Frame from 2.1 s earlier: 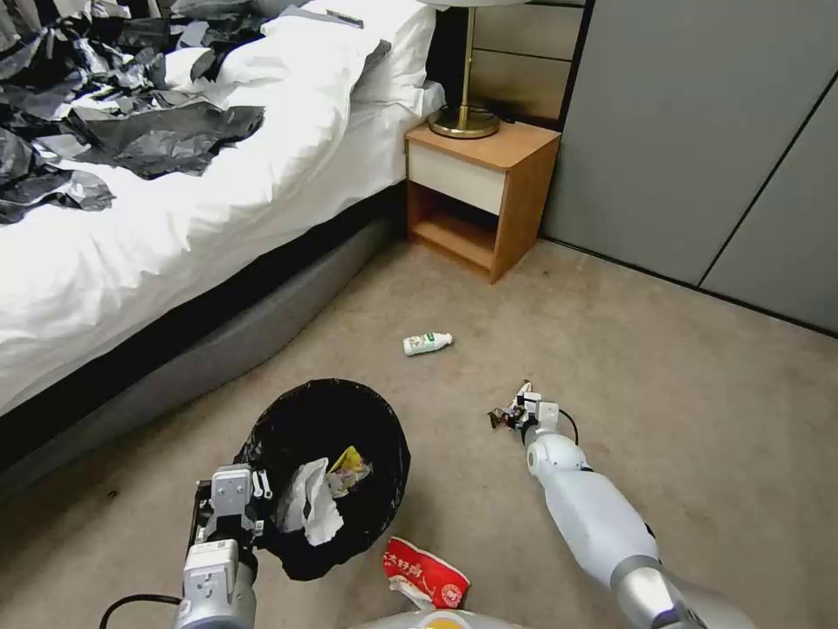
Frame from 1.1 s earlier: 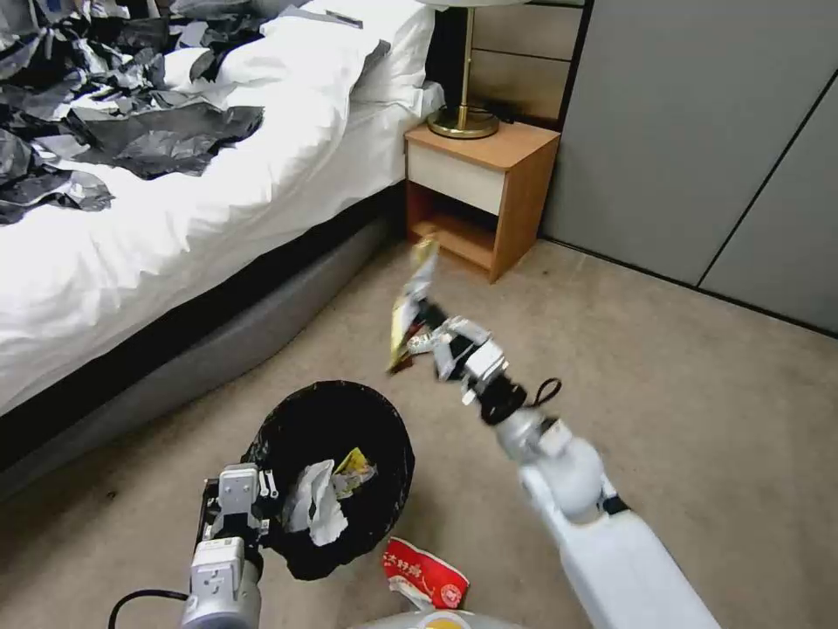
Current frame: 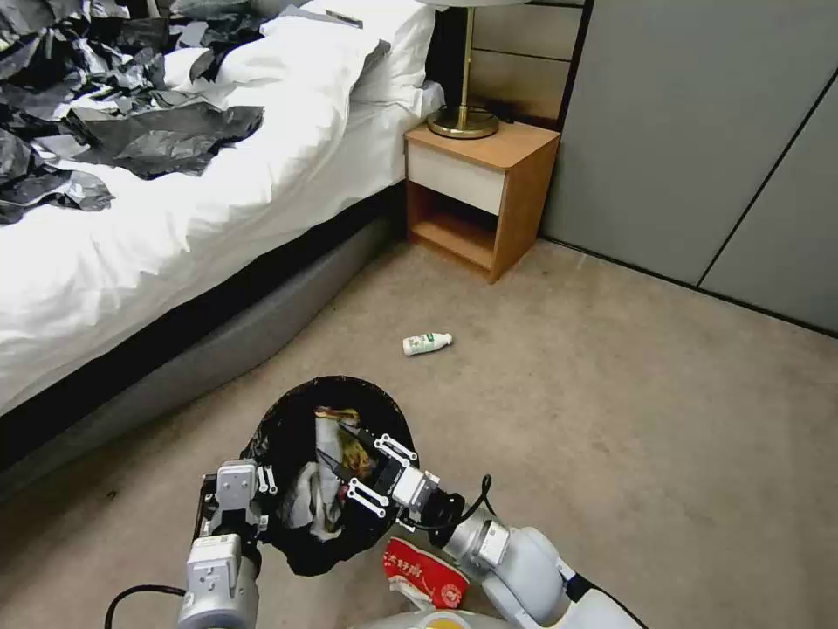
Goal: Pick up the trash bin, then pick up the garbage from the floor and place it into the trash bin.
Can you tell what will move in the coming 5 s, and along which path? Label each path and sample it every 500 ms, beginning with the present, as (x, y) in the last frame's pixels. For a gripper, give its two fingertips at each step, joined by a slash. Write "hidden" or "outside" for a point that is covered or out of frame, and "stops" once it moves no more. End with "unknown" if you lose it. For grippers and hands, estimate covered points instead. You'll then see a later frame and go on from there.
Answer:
black trash bin: (327, 473) (327, 473) (326, 473) (323, 470) (323, 468) (323, 467) (323, 466) (319, 461) (316, 457) stops
gold foil snack wrapper: (338, 459) (356, 465) (353, 464) (350, 462) (351, 459) (351, 458) (350, 457) (346, 453) (343, 449) stops
crushed red paper cup: (424, 577) (424, 577) (424, 577) (424, 577) (424, 573) (425, 563) (426, 554) (426, 545) (427, 536) stops
small white bottle with green label: (427, 343) (427, 343) (427, 343) (427, 343) (427, 342) (428, 338) (428, 335) (429, 330) stops
robot's left gripper: (256, 439)/(259, 439) (256, 440)/(259, 440) (254, 441)/(257, 441) (247, 436)/(250, 436) (247, 436)/(250, 436) (248, 434)/(250, 434) (248, 434)/(251, 434) (247, 434)/(250, 434) (237, 428)/(240, 427) stops
robot's right gripper: (342, 427)/(321, 457) (369, 397)/(325, 459) (413, 346)/(359, 412) (545, 312)/(476, 335) (540, 338)/(474, 359) (538, 338)/(472, 359) (535, 336)/(470, 358) (535, 331)/(470, 354) (483, 383)/(439, 423) (448, 464)/(424, 517) (437, 486)/(418, 540)

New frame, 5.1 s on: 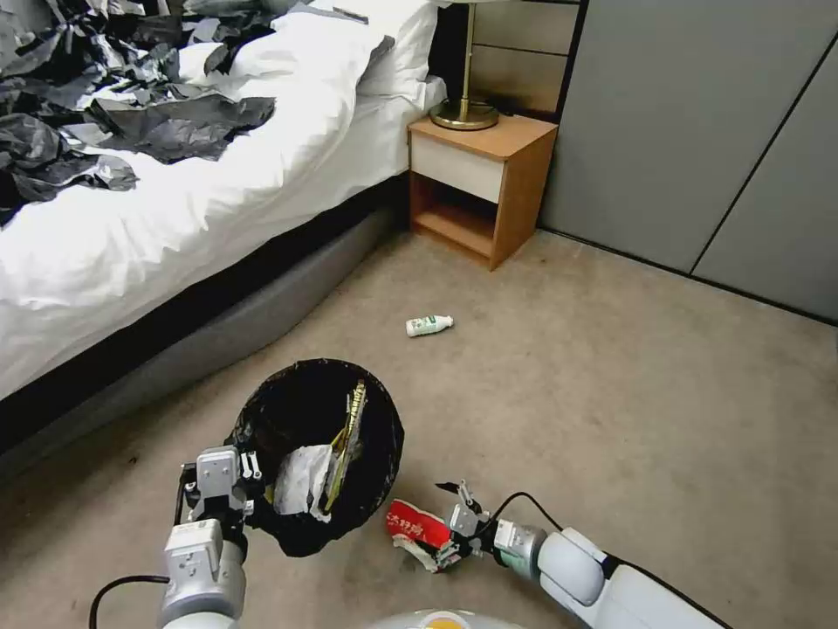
crushed red paper cup: (424, 535) (414, 549) (420, 539) (423, 533) (423, 529) (423, 525) (427, 517) (441, 486) (441, 358) (405, 328) (348, 405)
robot's right gripper: (437, 487)/(417, 541) (426, 491)/(406, 544) (424, 467)/(400, 521) (415, 502)/(391, 560) (418, 505)/(397, 555) (413, 512)/(404, 532) (411, 504)/(411, 505) (438, 488)/(438, 488) (470, 316)/(470, 316) (391, 321)/(391, 321) (346, 389)/(346, 390)

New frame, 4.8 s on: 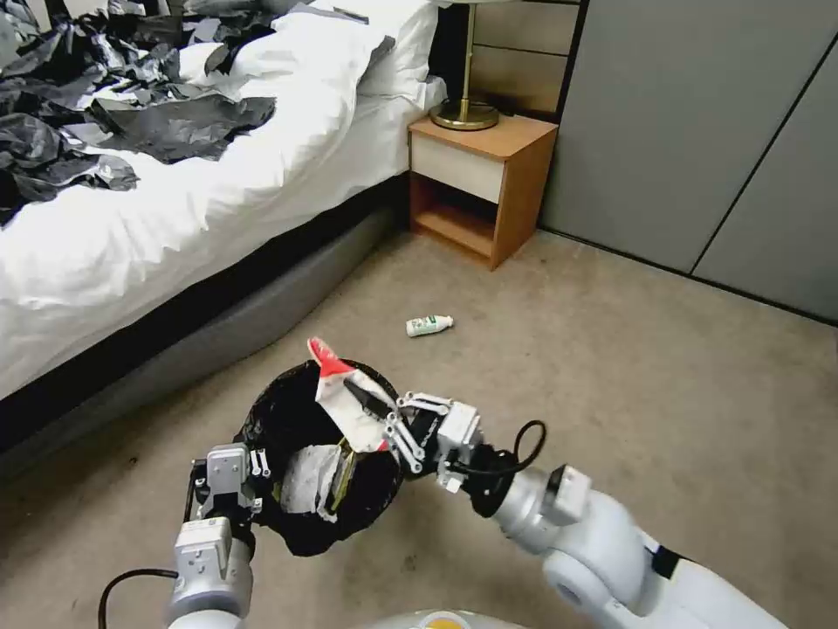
crushed red paper cup: (351, 397) (343, 417) (338, 437) (334, 457) (331, 473) stops
small white bottle with green label: (429, 325) (429, 325) (429, 325) (429, 325) (429, 325) (429, 325) (429, 325) (429, 332) (427, 362) (426, 392) (426, 398)
robot's right gripper: (351, 385)/(351, 386) (339, 404)/(339, 404) (328, 446)/(323, 454) (344, 424)/(315, 461) (366, 391)/(318, 439) (466, 326)/(400, 362) (516, 355)/(449, 376) (526, 351)/(460, 369) (527, 350)/(461, 368) (523, 349)/(457, 370) (511, 347)/(447, 376)

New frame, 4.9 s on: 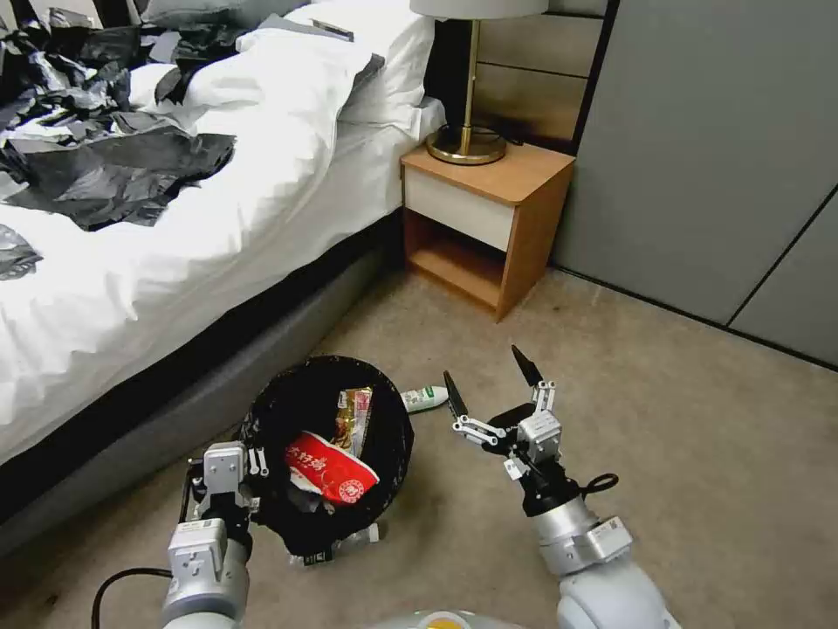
black trash bin: (326, 452) (322, 453) (318, 451) (314, 451) (316, 457) (317, 464) (315, 471) (313, 479) stops
gold foil snack wrapper: (352, 431) (347, 431) (343, 429) (339, 429) (339, 436) (339, 443) (337, 449) (335, 457) (336, 457) (335, 453) (333, 451)
crushed red paper cup: (329, 468) (325, 469) (322, 467) (319, 467) (319, 474) (319, 481) (317, 489) stops
robot's left gripper: (248, 421)/(251, 421) (244, 423)/(247, 423) (237, 419)/(240, 418) (236, 422)/(239, 422) (239, 430)/(241, 429) (239, 436)/(241, 436) (238, 444)/(240, 443) stops
robot's right gripper: (512, 350)/(447, 376) (494, 345)/(442, 380) (486, 337)/(441, 374) (438, 361)/(422, 408) (422, 373)/(417, 420) (431, 374)/(425, 418) (440, 374)/(432, 417) (434, 370)/(421, 411) (436, 373)/(423, 413) (433, 372)/(419, 408) (427, 358)/(411, 393)

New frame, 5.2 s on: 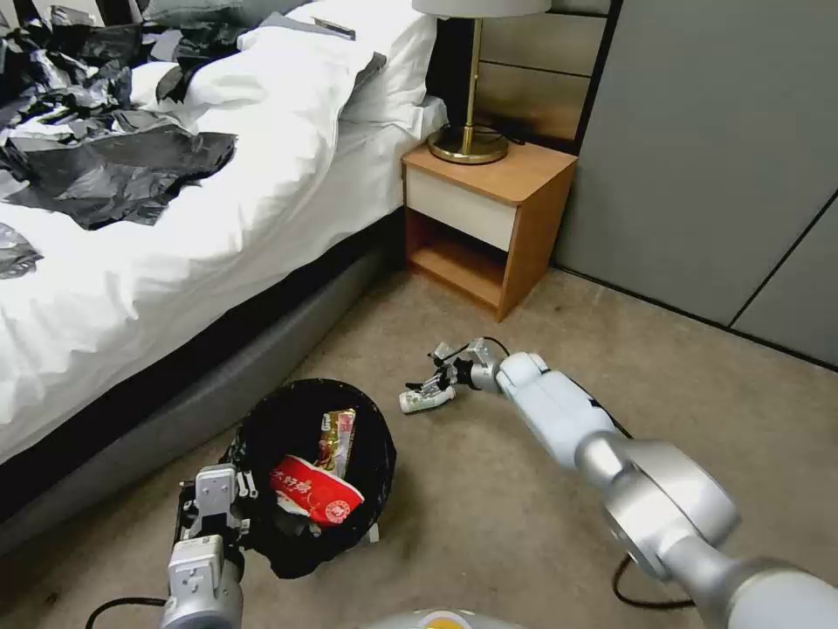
small white bottle with green label: (426, 398) (426, 398) (426, 398) (425, 399) (425, 402) (424, 406) (423, 413) stops
robot's right gripper: (428, 359)/(405, 386) (435, 357)/(411, 381) (434, 351)/(406, 368) (443, 359)/(411, 370) (452, 363)/(419, 374) (454, 360)/(421, 371) (454, 365)/(421, 377) (452, 364)/(419, 378) (443, 364)/(416, 393) (427, 380)/(416, 421) (421, 395)/(418, 438)

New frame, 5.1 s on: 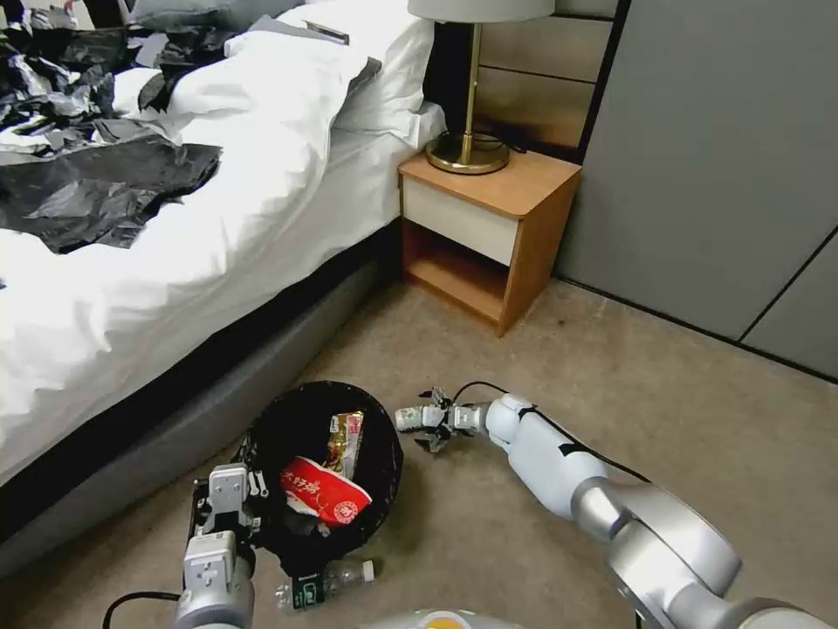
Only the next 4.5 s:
small white bottle with green label: (423, 417) (423, 421) (418, 426) (415, 409) (413, 392) (393, 369) (347, 339) (334, 374) (329, 426) (318, 448)
robot's right gripper: (420, 397)/(417, 440) (426, 404)/(417, 444) (428, 421)/(419, 448) (424, 432)/(417, 450) (418, 425)/(409, 440) (407, 327)/(392, 338) (352, 307)/(331, 325) (325, 394)/(305, 414) (326, 406)/(293, 441) (328, 406)/(281, 461)

